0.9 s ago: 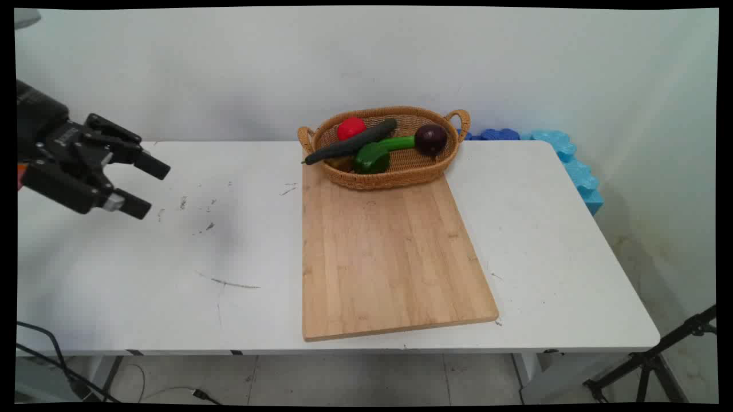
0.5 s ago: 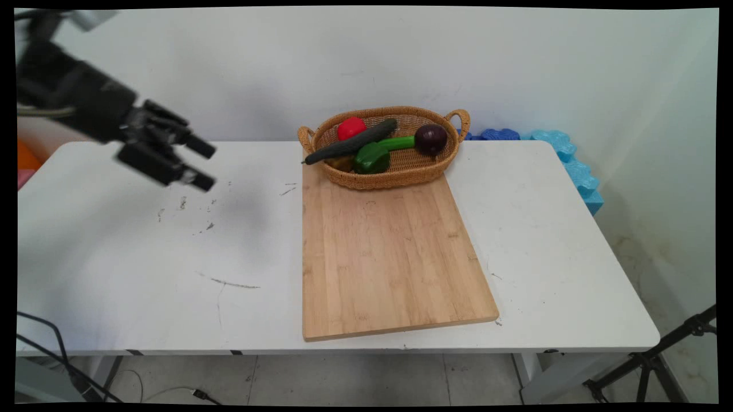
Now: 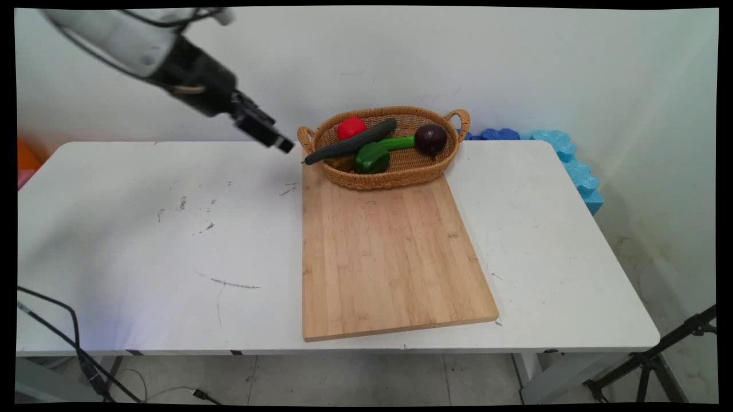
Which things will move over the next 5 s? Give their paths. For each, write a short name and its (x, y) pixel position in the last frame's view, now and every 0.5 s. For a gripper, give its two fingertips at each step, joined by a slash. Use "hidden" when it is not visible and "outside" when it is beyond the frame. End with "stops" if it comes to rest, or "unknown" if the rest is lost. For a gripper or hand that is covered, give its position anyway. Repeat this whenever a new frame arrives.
long dark green cucumber: (353, 142) (353, 142) (353, 142) (353, 142) (353, 141) (354, 133) (356, 118) (357, 103) (350, 116) (341, 165) (339, 200)
black robot gripper: (287, 150)/(291, 145) (330, 140)/(333, 134) (345, 143)/(345, 134) (356, 146)/(351, 136) (356, 146)/(350, 136) (353, 137)/(350, 129) (351, 123)/(350, 115) (344, 113)/(347, 105) (331, 129)/(336, 120) (320, 177)/(326, 168) (319, 212)/(326, 202)

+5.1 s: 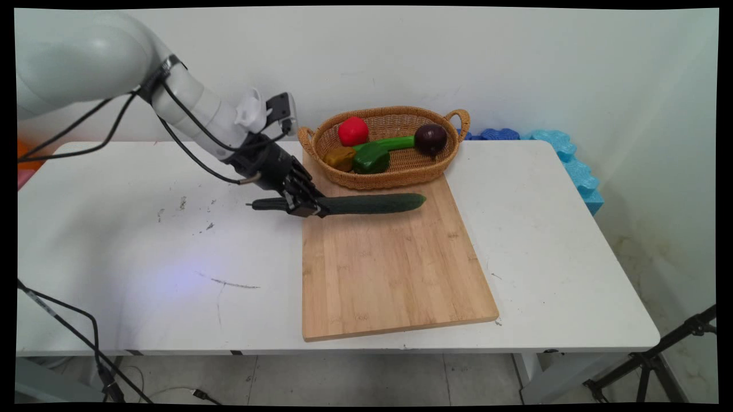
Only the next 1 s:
long dark green cucumber: (341, 205) (350, 210) (361, 221)
black robot gripper: (321, 216)/(328, 206) (331, 222)/(337, 210) (342, 229)/(344, 205)

